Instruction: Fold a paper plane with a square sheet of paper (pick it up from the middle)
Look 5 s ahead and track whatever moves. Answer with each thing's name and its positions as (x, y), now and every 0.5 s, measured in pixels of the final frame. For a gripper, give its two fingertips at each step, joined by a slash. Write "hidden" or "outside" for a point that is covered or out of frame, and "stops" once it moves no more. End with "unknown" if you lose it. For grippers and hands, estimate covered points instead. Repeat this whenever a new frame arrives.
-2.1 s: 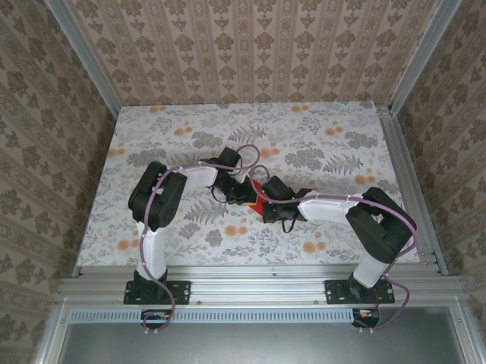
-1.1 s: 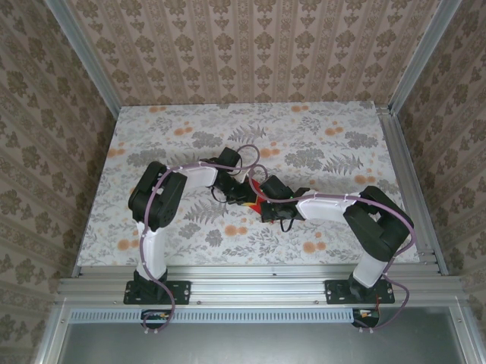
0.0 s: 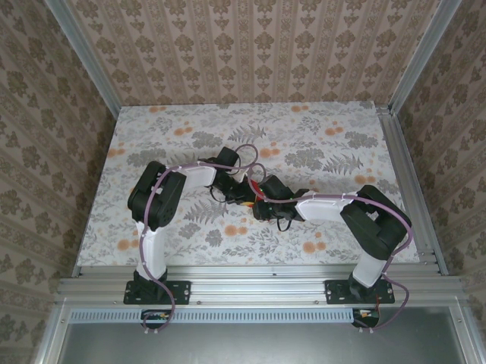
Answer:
robot's right gripper: (256, 212)/(264, 210) (255, 211)/(264, 210) (255, 211)/(264, 210) (255, 211)/(264, 209) (255, 211)/(264, 210) (257, 213)/(266, 211) (259, 216)/(267, 215) (261, 221)/(269, 220) (259, 216)/(266, 217) (256, 218)/(263, 218) (257, 220)/(263, 220)

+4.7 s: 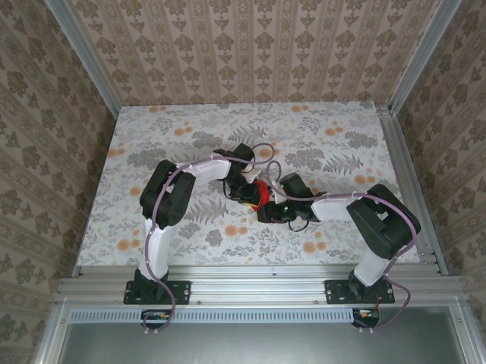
robot's right gripper: (256, 219)/(263, 219) (258, 222)/(265, 222) (261, 226)/(267, 226) (266, 198)/(272, 200) (264, 188)/(268, 190) (264, 190)/(266, 192) (266, 193)/(268, 195) (271, 189)/(275, 190) (268, 198)/(273, 201) (265, 198)/(270, 201) (264, 198)/(268, 200)

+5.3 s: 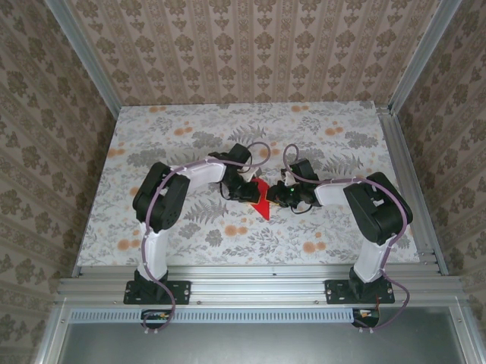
red paper sheet: (260, 196) (260, 196) (260, 196) (260, 195) (258, 194) (257, 192) (255, 191) stops
robot's left gripper: (255, 203)/(257, 203) (255, 205)/(256, 205) (254, 205)/(256, 205) (254, 204)/(255, 204) (252, 203)/(252, 203) (251, 202)/(251, 202) (250, 202)/(250, 202) (250, 202)/(250, 202) (245, 200)/(245, 200) (245, 193)/(245, 193) (242, 193)/(247, 191)
robot's right gripper: (265, 198)/(268, 200) (265, 198)/(268, 200) (260, 198)/(263, 200) (258, 199)/(261, 200) (257, 199)/(260, 200) (256, 200)/(258, 202) (253, 201)/(256, 202) (252, 200)/(255, 201) stops

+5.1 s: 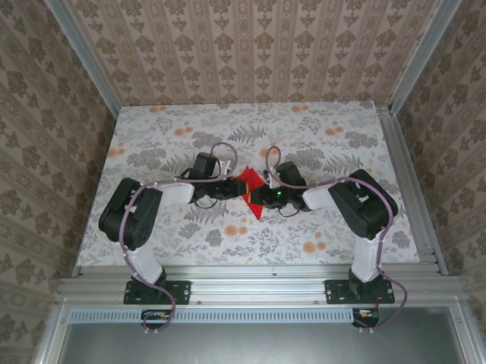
robot's right gripper: (248, 201)/(252, 202) (248, 201)/(252, 202) (248, 201)/(252, 202) (247, 201)/(252, 203) (248, 203)/(253, 204) (249, 206)/(254, 207) (248, 211)/(252, 212) (248, 215)/(252, 216) stops

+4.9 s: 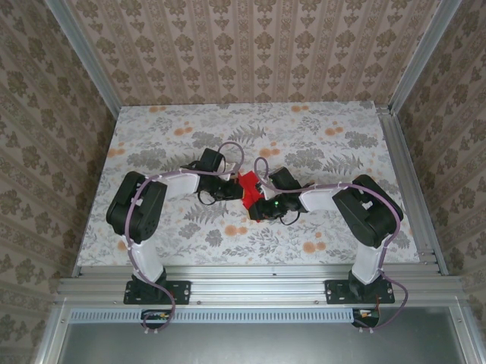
red paper sheet: (251, 193) (248, 194) (247, 195) (246, 195) (245, 195) (245, 195) (245, 195) (245, 195) (245, 194) (245, 193) (242, 189)
robot's left gripper: (242, 196)/(242, 196) (240, 199)/(240, 199) (238, 199)/(240, 199) (235, 178)/(241, 178) (243, 187)/(248, 187) (246, 194)/(251, 194) (245, 196)/(250, 196) (244, 195)/(248, 195) (239, 191)/(243, 190) (236, 186)/(240, 186) (221, 171)/(225, 170)

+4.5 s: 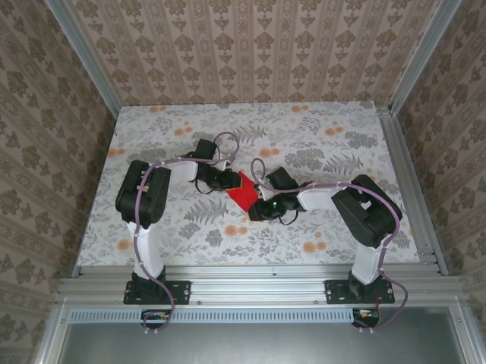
red paper sheet: (245, 193) (242, 189) (240, 184) (243, 188) (245, 190) (245, 193) (245, 193) (248, 195) stops
robot's left gripper: (236, 187)/(240, 186) (221, 171)/(225, 170) (231, 176)/(235, 175) (238, 182)/(242, 181) (237, 180)/(241, 180) (234, 169)/(238, 168) (236, 165)/(241, 164) (247, 182)/(251, 180) (250, 184)/(254, 182) (249, 181)/(253, 180) (247, 172)/(251, 171)
robot's right gripper: (249, 220)/(253, 219) (249, 220)/(253, 219) (243, 211)/(246, 211) (239, 202)/(241, 202) (243, 206)/(244, 206) (246, 211)/(247, 211) stops

